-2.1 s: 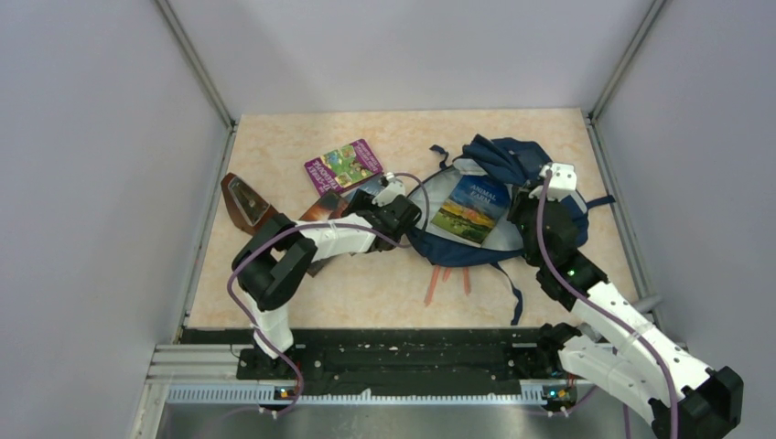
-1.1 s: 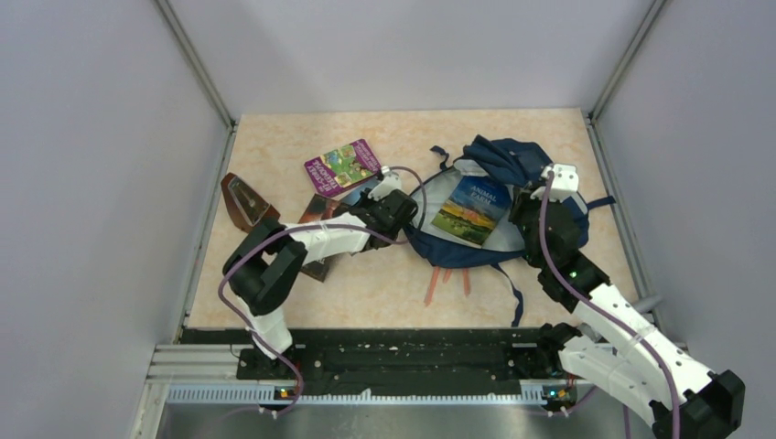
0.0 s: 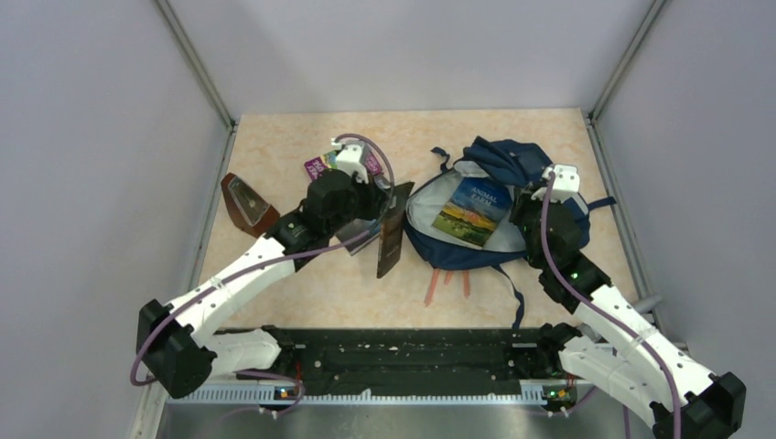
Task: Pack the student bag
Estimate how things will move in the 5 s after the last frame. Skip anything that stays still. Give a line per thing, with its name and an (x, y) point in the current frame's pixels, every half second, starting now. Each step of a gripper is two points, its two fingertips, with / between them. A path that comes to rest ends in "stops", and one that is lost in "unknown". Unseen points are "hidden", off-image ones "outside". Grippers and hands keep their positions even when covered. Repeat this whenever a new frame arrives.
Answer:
dark brown book: (394, 229) (374, 236) (370, 251) (380, 260) (386, 264) (389, 264) (389, 255) (387, 233) (428, 235) (460, 237) (465, 226)
robot's left gripper: (386, 193)/(386, 193) (336, 205)/(336, 205) (321, 235)/(331, 231) (339, 257)/(349, 250) (356, 264)/(364, 257) (365, 266)/(367, 264) (363, 253)/(363, 253) (361, 229)/(361, 229) (407, 227)/(407, 227) (446, 219)/(446, 219) (442, 204)/(442, 204)

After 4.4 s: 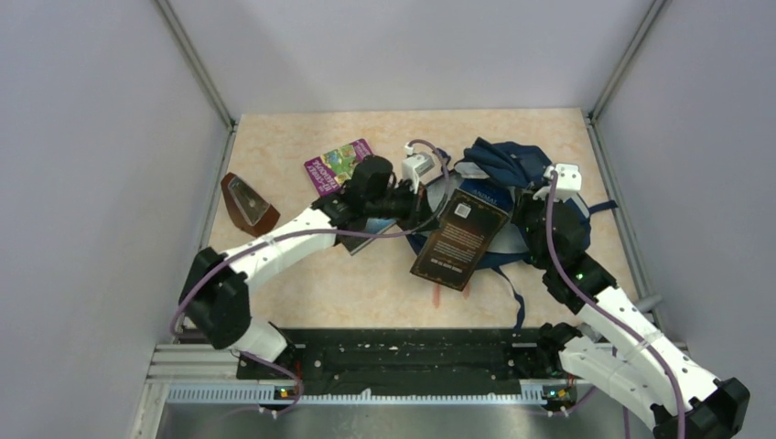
dark brown book: (460, 239) (464, 228) (469, 218) (471, 214) (475, 215) (475, 215) (475, 216) (475, 217) (475, 219) hidden hidden
robot's left gripper: (441, 225)/(441, 225) (442, 206)/(442, 206) (448, 194)/(448, 194) (453, 186)/(455, 186) (436, 190)/(455, 200) (407, 181)/(434, 193) (344, 188)/(371, 191) (317, 209)/(343, 206) (328, 213)/(351, 208) (331, 237)/(352, 230) (328, 225)/(350, 218)
robot's right gripper: (520, 187)/(522, 187) (519, 188)/(521, 188) (516, 188)/(518, 188) (515, 187)/(517, 187) (515, 187)/(517, 187) (515, 187)/(517, 187) (517, 188)/(519, 188) (519, 188)/(521, 189) (515, 189)/(523, 190) (502, 200)/(535, 202) (467, 198)/(496, 196)

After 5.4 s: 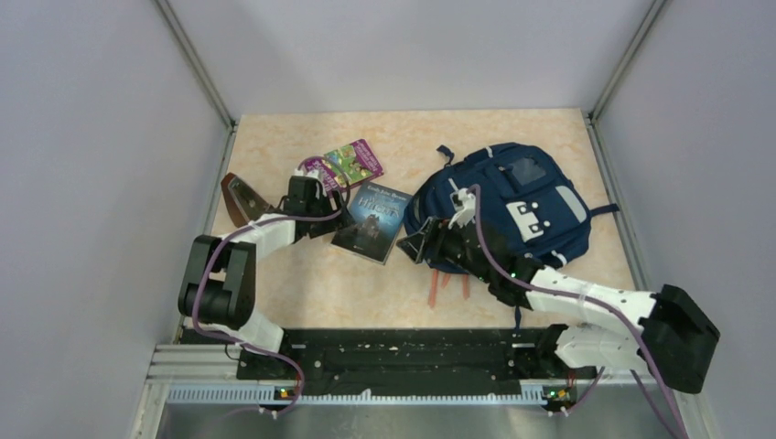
dark blue book: (372, 222) (372, 222) (372, 222) (372, 222) (357, 240) (360, 258) (362, 256) (364, 255) (368, 242) (375, 241) (376, 240)
robot's left gripper: (332, 230)/(354, 222) (336, 228)/(355, 221) (338, 232)/(354, 226) (338, 232)/(352, 227) (328, 259)/(340, 255) (323, 272)/(345, 263) (334, 269)/(353, 260) (335, 264)/(350, 257) (341, 237)/(355, 231) (369, 236)/(382, 233) (367, 236)/(377, 235)
robot's right gripper: (398, 242)/(417, 239) (377, 259)/(395, 258) (367, 255)/(386, 255) (371, 259)/(385, 257) (372, 273)/(382, 270) (372, 272)/(398, 264) (371, 272)/(393, 266) (376, 267)/(390, 265) (372, 271)/(386, 270) (366, 276)/(379, 273) (366, 276)/(380, 273)

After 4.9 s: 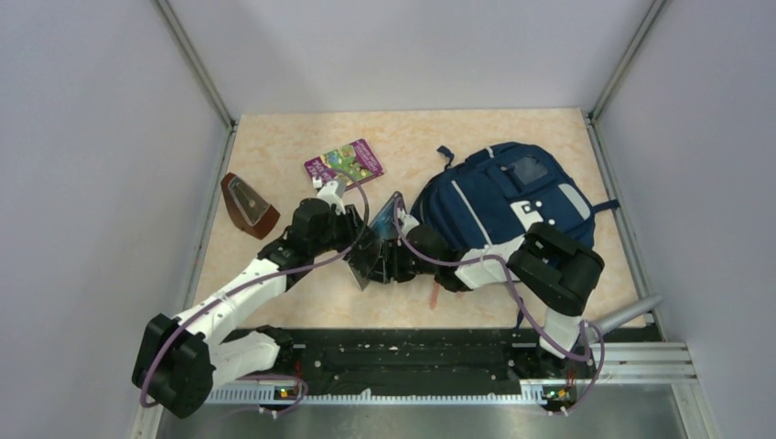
dark blue book: (376, 240) (375, 241) (363, 246) (358, 250) (363, 253) (386, 246) (416, 250) (441, 252) (436, 243) (436, 233) (442, 223)
robot's left gripper: (368, 236)/(377, 236) (361, 235)/(369, 235) (342, 240)/(349, 240) (344, 243)/(351, 243) (347, 247)/(353, 247) (374, 233)/(379, 234) (416, 232)/(421, 234) (430, 227)/(435, 229) (424, 216)/(428, 216) (426, 205)/(429, 204) (436, 190)/(439, 189)
robot's right gripper: (366, 276)/(380, 273) (366, 266)/(386, 259) (410, 226)/(439, 217) (453, 231)/(479, 222) (468, 222)/(469, 221) (480, 201)/(481, 200) (483, 193)/(484, 193) stops

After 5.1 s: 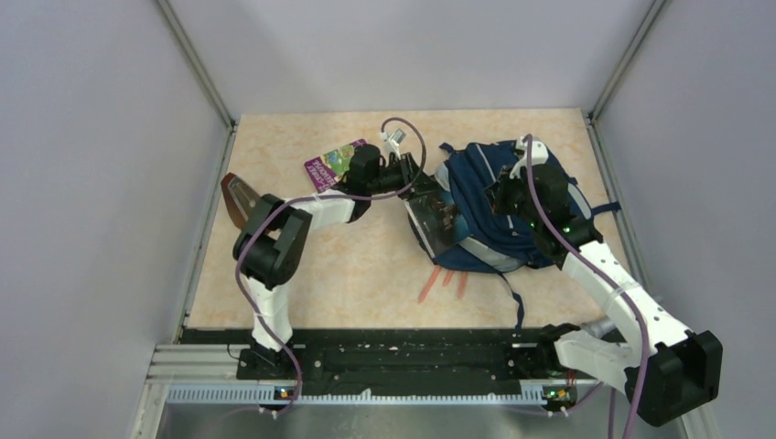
dark blue book: (444, 221) (452, 213) (452, 215) (458, 213) (469, 212) (476, 210) stops
purple book: (343, 169) (343, 169) (343, 169) (343, 169) (343, 169) (343, 169) (343, 169) (343, 169) (343, 169) (344, 170) (354, 191)
robot's left gripper: (438, 187)/(441, 185) (446, 179)/(449, 177) (422, 189)/(441, 186) (421, 207)/(440, 207) (445, 240)/(464, 240) (457, 229)/(473, 229) (443, 228)/(462, 232) (370, 189)/(398, 189) (304, 152)/(329, 143) (308, 158)/(330, 150) (324, 181)/(342, 171)

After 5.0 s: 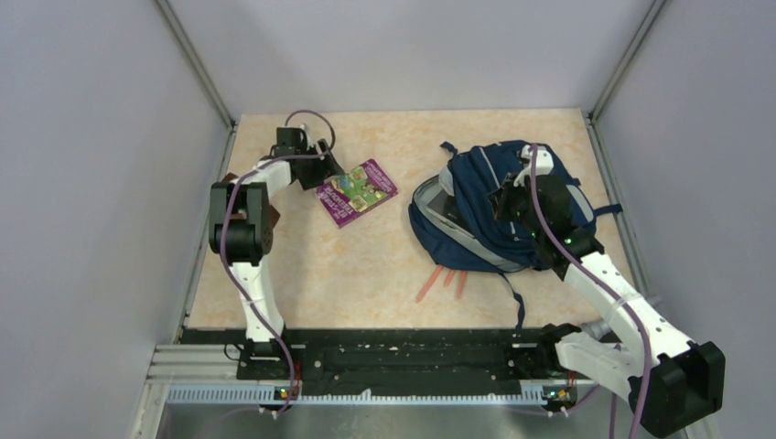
purple book: (355, 193) (375, 221) (375, 222) (376, 223) (377, 224) (382, 224) (388, 223) (387, 219) (375, 207) (371, 200) (386, 210)
robot's left gripper: (325, 183)/(344, 173) (349, 215)/(369, 208) (344, 206)/(365, 199) (348, 217)/(368, 210) (353, 215)/(372, 208) (361, 222)/(375, 215) (369, 223)/(379, 217) (380, 220)/(380, 219) (365, 206)/(365, 206) (359, 206)/(360, 206) (373, 217)/(373, 217)
robot's right gripper: (490, 194)/(491, 194) (489, 195)/(490, 195) (489, 195)/(490, 195) (489, 196)/(490, 196) (489, 196)/(490, 196) (488, 196)/(490, 196) (488, 196)/(490, 196) (489, 196)/(490, 196) (476, 192)/(506, 192) (431, 202)/(450, 195) (403, 217)/(416, 205)

